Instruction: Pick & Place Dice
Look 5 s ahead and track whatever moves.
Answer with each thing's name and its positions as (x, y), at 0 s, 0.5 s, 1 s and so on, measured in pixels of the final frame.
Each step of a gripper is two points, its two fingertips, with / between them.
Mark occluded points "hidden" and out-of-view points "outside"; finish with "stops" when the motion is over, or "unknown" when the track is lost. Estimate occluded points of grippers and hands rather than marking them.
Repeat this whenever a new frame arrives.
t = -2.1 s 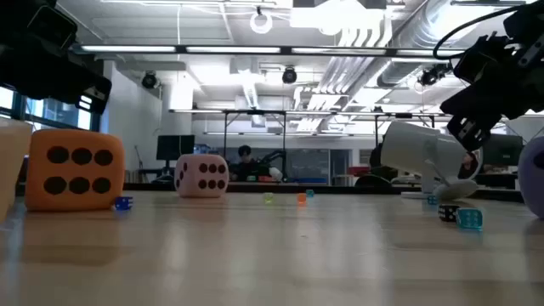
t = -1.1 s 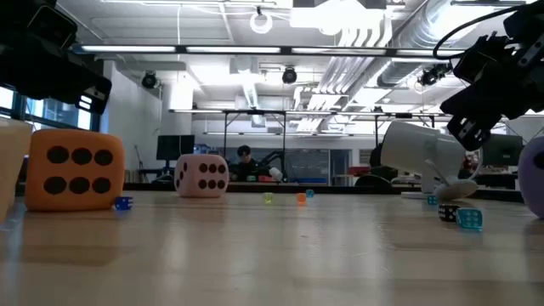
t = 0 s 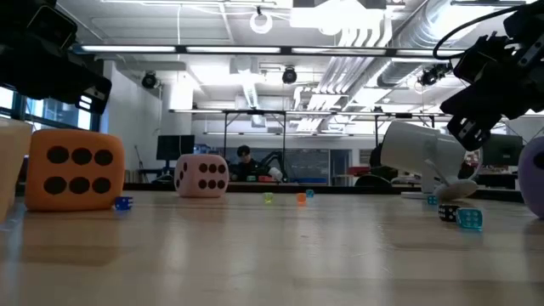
robot's left gripper: (93, 82)/(93, 82) (93, 82)/(93, 82) (93, 82)/(93, 82) (93, 82)/(93, 82) (105, 72)/(105, 72) (106, 68)/(106, 68) (110, 56)/(110, 56) (114, 38)/(114, 38) stops
robot's right gripper: (439, 110)/(439, 111) (439, 110)/(439, 110) (439, 110)/(439, 111) (439, 113)/(439, 113) (436, 103)/(436, 103) (442, 91)/(442, 91) outside outside outside outside outside

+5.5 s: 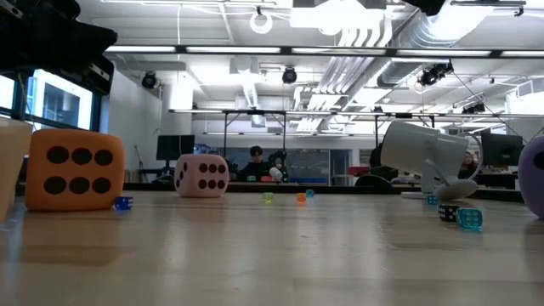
robot's right gripper: outside outside outside/(438, 49) (530, 68)/outside outside outside outside outside outside outside outside

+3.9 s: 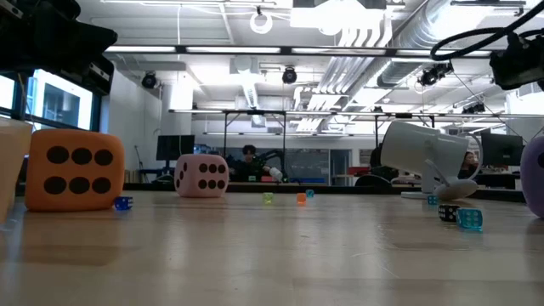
large purple foam die: (542, 177) (542, 177) (541, 177) (541, 177) (512, 151) (482, 127) (452, 104) (439, 94) (439, 92) (435, 84) (401, 37)
robot's left gripper: (114, 39)/(113, 38) (114, 39)/(113, 38) (114, 39)/(114, 38) (113, 38)/(113, 38) (123, 31)/(123, 31) outside (140, 7)/outside (158, 7)/outside (161, 4)/outside (174, 3)/outside (206, 28)/outside
robot's right gripper: outside outside outside outside (493, 147)/(494, 168) (433, 103)/(430, 138) (416, 81)/(412, 122) (414, 76)/(409, 119) (414, 72)/(408, 116) (414, 72)/(408, 116) outside/(362, 19)

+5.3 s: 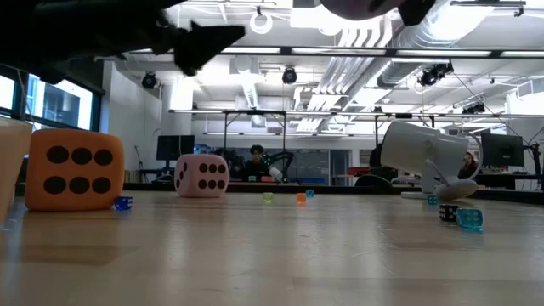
large purple foam die: (364, 0) (344, 0) (335, 0) (325, 0) (320, 1) (318, 2) (318, 2) (314, 1) (306, 0) hidden hidden
robot's left gripper: (250, 14)/outside outside outside outside outside outside outside outside outside outside outside
robot's right gripper: outside outside outside outside/(302, 5) outside/(299, 5) outside/(294, 17) outside/(296, 17) outside/(327, 3) outside outside outside

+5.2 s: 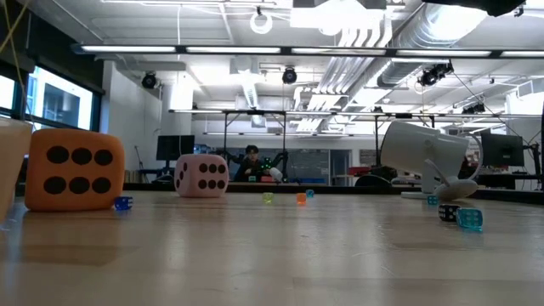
beige container: (8, 167) (8, 166) (4, 155) (2, 148) (2, 148) (2, 148) (2, 148) (2, 148) stops
robot's right gripper: outside outside outside outside/(396, 12) outside/(381, 25) outside/(376, 28) stops

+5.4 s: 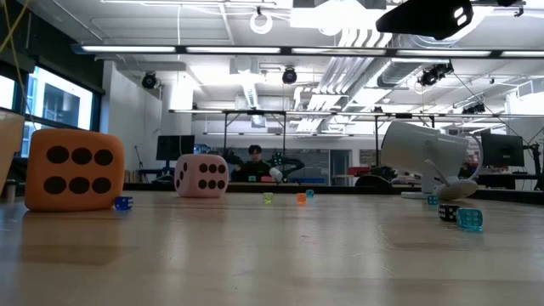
robot's left gripper: outside outside outside outside outside outside outside outside outside (16, 68)/outside (106, 50)/outside

